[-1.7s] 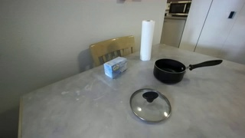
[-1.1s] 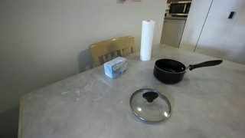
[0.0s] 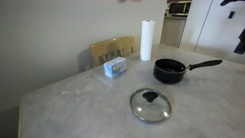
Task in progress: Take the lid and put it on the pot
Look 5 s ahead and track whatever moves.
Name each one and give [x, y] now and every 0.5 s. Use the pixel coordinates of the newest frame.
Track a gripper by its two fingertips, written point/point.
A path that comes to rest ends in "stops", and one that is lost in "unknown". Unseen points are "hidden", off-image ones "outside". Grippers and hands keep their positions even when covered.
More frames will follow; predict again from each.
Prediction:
gripper: [239, 53]/outside [210, 75]/[235, 89] [202, 87]/[227, 104] [184, 82]/[203, 97] [159, 89]/[178, 107] [152, 92]/[169, 109] [152, 89]/[166, 106] [152, 95]/[161, 113] [147, 96]/[154, 114] [147, 92]/[155, 108] [149, 100]/[153, 108]

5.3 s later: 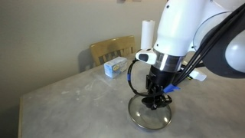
glass lid with black knob: [150, 110] [151, 98] [154, 83] [162, 65] [170, 58] [174, 62] [177, 65] [176, 65] [176, 65] [177, 65] [179, 66]
black saucepan: [173, 70] [173, 70] [173, 70] [173, 70] [173, 70] [173, 70] [173, 71] [177, 72] [179, 73] [177, 71] [174, 69]
gripper: [149, 101]/[153, 109] [152, 99]/[157, 107] [152, 74]/[156, 79] [162, 57]/[165, 60] [171, 53]/[175, 56] [174, 57]/[179, 60] [176, 60]/[181, 63] [175, 59]/[180, 62] [174, 59]/[179, 62] [176, 60]/[181, 63] [179, 61]/[184, 63]

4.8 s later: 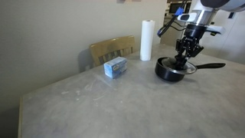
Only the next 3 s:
glass lid with black knob: [179, 66] [179, 66] [176, 65] [172, 64] [169, 63] [169, 62] [171, 61]
gripper: [178, 60]/[183, 63] [178, 60]/[184, 63] [174, 57]/[179, 60] [169, 55]/[174, 58] [168, 58]/[172, 61] [168, 57]/[172, 59] [171, 57]/[175, 59]

